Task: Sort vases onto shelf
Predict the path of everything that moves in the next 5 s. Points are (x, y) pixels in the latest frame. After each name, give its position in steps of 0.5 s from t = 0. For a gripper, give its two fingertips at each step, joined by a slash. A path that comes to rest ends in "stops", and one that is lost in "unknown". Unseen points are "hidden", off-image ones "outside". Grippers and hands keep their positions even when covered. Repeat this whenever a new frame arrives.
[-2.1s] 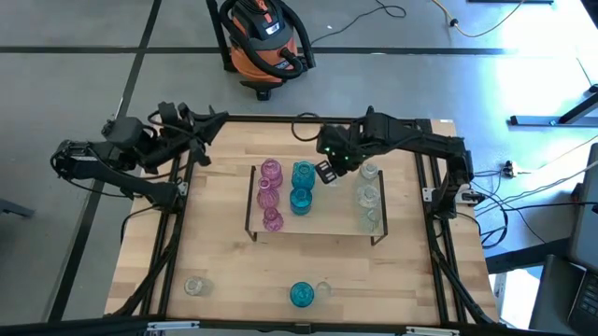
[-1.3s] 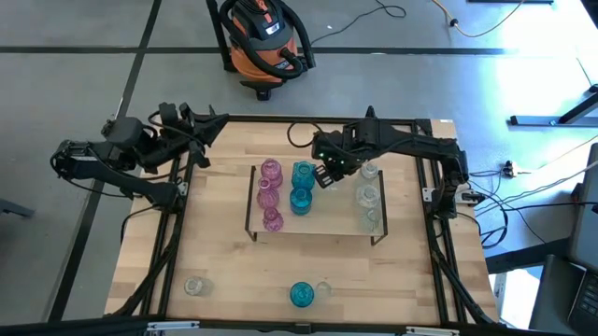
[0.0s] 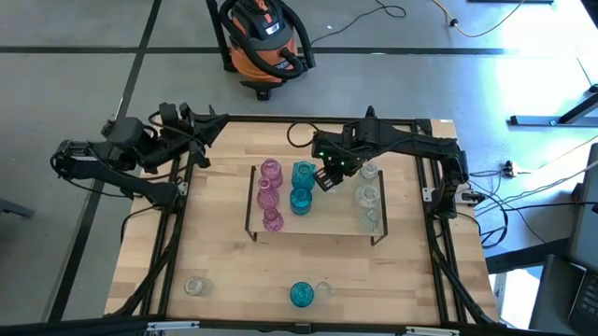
robot's left gripper: (231, 117)/(231, 117) (234, 123)/(234, 123) (229, 214)/(229, 214) (202, 301)/(202, 301) (195, 274)/(195, 274) (173, 265)/(177, 269) (178, 273)/(186, 282) (183, 276)/(191, 284) (188, 279)/(191, 282) (201, 261)/(202, 262) (207, 242)/(207, 243)
robot's right gripper: (333, 178)/(341, 173) (335, 159)/(344, 154) (334, 131)/(341, 123) (355, 129)/(361, 121) (354, 127)/(360, 118) (354, 125)/(361, 116) (354, 124)/(361, 116) (354, 125)/(360, 117) (354, 126)/(360, 118) (347, 128)/(353, 120) (332, 149)/(330, 139)

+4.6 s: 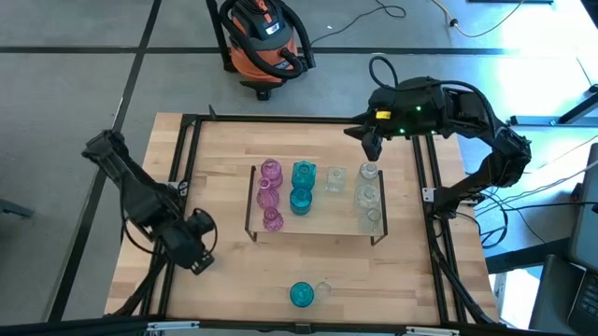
tall clear textured vase: hidden hidden hidden (298, 177) (300, 175) (309, 163) (338, 150) (347, 188) (331, 194) (314, 200) (304, 202)
robot's left gripper: (199, 256)/(200, 258) (221, 231)/(221, 232) (266, 192)/(267, 193) (289, 174)/(289, 176) (291, 171)/(291, 173) (268, 145)/(267, 150) (260, 132)/(260, 138) (282, 147)/(283, 152) (275, 144)/(275, 150) (268, 168)/(266, 175) (278, 195)/(274, 202)
robot's right gripper: (345, 130)/(350, 122) (327, 158)/(324, 147) (303, 184)/(296, 163) (297, 190)/(292, 168) (295, 190)/(292, 176) (298, 171)/(296, 156) (321, 155)/(326, 137) (332, 191)/(344, 179) (295, 207)/(311, 199) (288, 199)/(306, 190) (289, 191)/(307, 182)

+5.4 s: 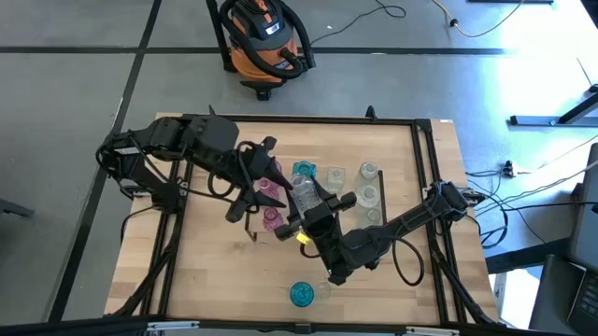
tall clear textured vase: (306, 193) (303, 192) (302, 190) (302, 189) (302, 189) (303, 188) (304, 187) (309, 177) (311, 175) (306, 183) (304, 188)
teal square vase: (304, 175) (304, 175) (304, 175) (304, 175) (304, 175) (304, 175) (304, 175) (304, 175) (304, 175) (308, 163) (311, 148)
teal round vase: hidden hidden hidden hidden hidden hidden hidden (301, 201) (301, 201) (295, 212) (291, 221)
small pink vase: (273, 219) (273, 219) (273, 219) (273, 219) (273, 219) (273, 219) (273, 219) (273, 219) (273, 219) (265, 223) (259, 231)
robot's left gripper: (294, 187)/(288, 204) (290, 171)/(286, 191) (293, 163)/(290, 182) (299, 169)/(295, 186) (299, 174)/(295, 184) (300, 174)/(296, 185) (300, 172)/(297, 183) (302, 170)/(299, 181) (303, 166)/(300, 177) (304, 158)/(304, 159) (301, 146)/(301, 146)
robot's right gripper: (290, 189)/(308, 180) (289, 184)/(307, 175) (287, 181)/(305, 172) (287, 180)/(305, 172) (287, 179)/(305, 171) (282, 181)/(306, 169) (287, 177)/(308, 168) (294, 169)/(318, 158) (296, 171)/(321, 159) (305, 187)/(325, 175) (307, 178)/(327, 166)

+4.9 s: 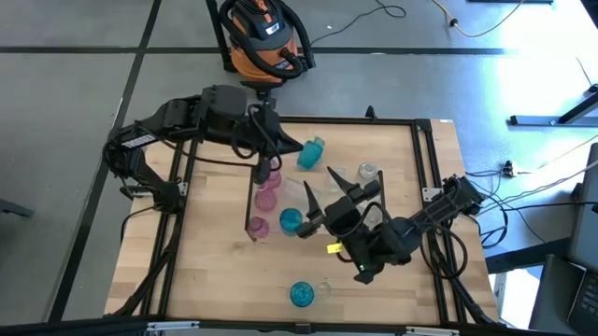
teal square vase: (311, 153) (314, 136) (317, 133) stops
small pink vase: (259, 227) (259, 246) (265, 252) (270, 247) stops
robot's left gripper: (303, 148)/(303, 149) (300, 144)/(300, 144) (258, 130)/(258, 130) (247, 122)/(247, 122) (247, 123)/(247, 123) (248, 130)/(248, 130) (259, 135)/(259, 135) (254, 141)/(254, 141) (251, 134)/(251, 134) stops
robot's right gripper: (307, 179)/(327, 167) (307, 178)/(327, 166) (308, 179)/(328, 167) (308, 179)/(328, 167) (308, 179)/(328, 167) (325, 155)/(346, 141) (309, 168)/(314, 156) (316, 171)/(319, 159) (311, 189)/(314, 170) (310, 194)/(312, 177) (310, 198)/(314, 181)

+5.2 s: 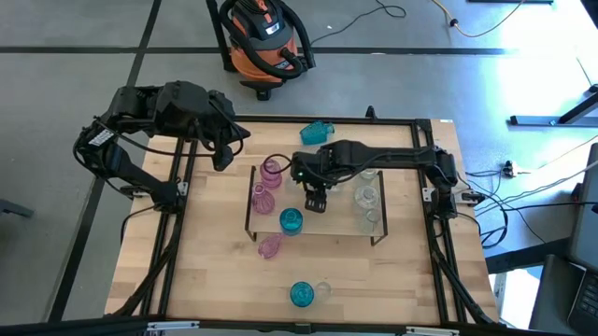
tall clear textured vase: (307, 181) (311, 181) (314, 182) (312, 174) (306, 161) (294, 168) (291, 169) (308, 159) (306, 163) (305, 165) (302, 170)
robot's left gripper: (250, 135)/(250, 135) (250, 135)/(250, 135) (252, 147)/(252, 147) (270, 176)/(270, 176) (278, 163)/(278, 163) (274, 164)/(274, 164) (272, 170)/(272, 170) (276, 162)/(273, 168) (295, 152)/(287, 165) (306, 143)/(299, 159) (315, 148)/(307, 163)
robot's right gripper: (311, 195)/(315, 181) (309, 189)/(313, 177) (324, 205)/(328, 192) (319, 173)/(325, 161) (307, 177)/(314, 164) (292, 182)/(299, 173) (291, 177)/(291, 178) (309, 162)/(309, 169) (307, 165)/(306, 174) (304, 168)/(302, 177) (302, 171)/(300, 180)

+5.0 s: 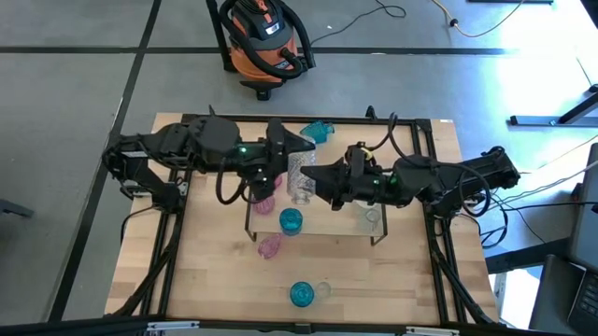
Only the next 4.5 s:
tall clear textured vase: (302, 170) (301, 170) (301, 168) (300, 160) (302, 155) (315, 157) stops
robot's left gripper: (315, 148)/(307, 163) (313, 147)/(307, 160) (312, 145)/(306, 158) (309, 135)/(304, 151) (305, 130)/(305, 154) (321, 154)/(317, 175) (326, 158)/(323, 179) (321, 157)/(319, 176) (324, 164)/(320, 184) (324, 163)/(321, 184)
robot's right gripper: (302, 171)/(300, 180) (302, 171)/(300, 180) (303, 167)/(300, 180) (314, 165)/(312, 171) (333, 166)/(335, 153) (333, 173)/(338, 145) (327, 160)/(329, 136) (327, 163)/(329, 138) (306, 169)/(308, 145) (304, 161)/(306, 145)

